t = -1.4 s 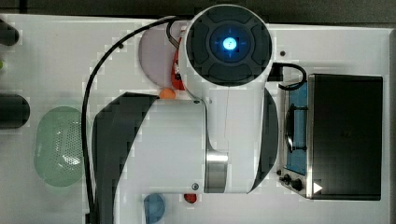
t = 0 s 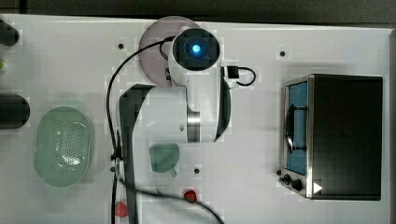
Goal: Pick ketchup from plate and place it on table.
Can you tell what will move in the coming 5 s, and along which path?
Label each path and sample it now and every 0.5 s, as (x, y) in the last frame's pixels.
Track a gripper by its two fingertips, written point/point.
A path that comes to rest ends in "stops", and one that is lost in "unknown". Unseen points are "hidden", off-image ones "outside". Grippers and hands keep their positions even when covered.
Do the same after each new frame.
red ketchup bottle: (183, 57) hidden hidden hidden hidden (183, 54) hidden (207, 36) (216, 86) (217, 129) (215, 133)
gripper: (204, 102)/(179, 82) (198, 96)/(173, 84) (201, 74)/(175, 71) (198, 66)/(173, 65) (193, 63)/(170, 63) (190, 62)/(173, 62) (197, 63)/(179, 62) (218, 47)/(193, 45) (227, 108)/(201, 103) (225, 149)/(206, 144) (224, 146)/(201, 140)

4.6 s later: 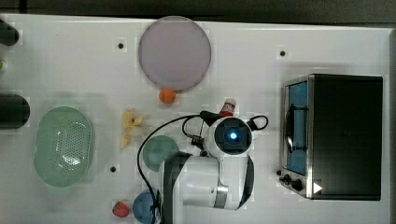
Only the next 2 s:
gripper: (224, 150)/(205, 145) (224, 145)/(200, 138) (228, 140)/(202, 130) (237, 134)/(209, 110) (235, 157)/(202, 123)

